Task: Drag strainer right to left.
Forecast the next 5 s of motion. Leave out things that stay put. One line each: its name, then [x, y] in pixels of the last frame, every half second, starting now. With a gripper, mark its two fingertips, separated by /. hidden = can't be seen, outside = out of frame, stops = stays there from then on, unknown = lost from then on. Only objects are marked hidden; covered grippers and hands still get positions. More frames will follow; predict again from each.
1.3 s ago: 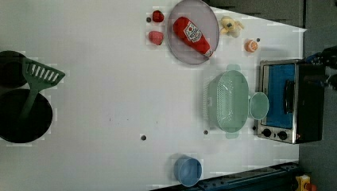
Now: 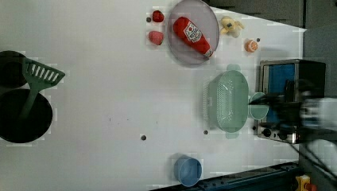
green oval strainer: [229, 101] [229, 101] [229, 101] [222, 101] [215, 101] [204, 100] [192, 101] [183, 102] [171, 101] [159, 99] [145, 101]
black robot gripper: [249, 103]/[259, 125] [225, 94]/[231, 116] [217, 88]/[221, 109] [211, 90]/[213, 112] [204, 93]/[205, 114] [192, 93]/[195, 115] [179, 93]/[182, 115] [168, 93]/[170, 115] [154, 90]/[156, 113] [140, 88]/[143, 112] [125, 91]/[129, 115]

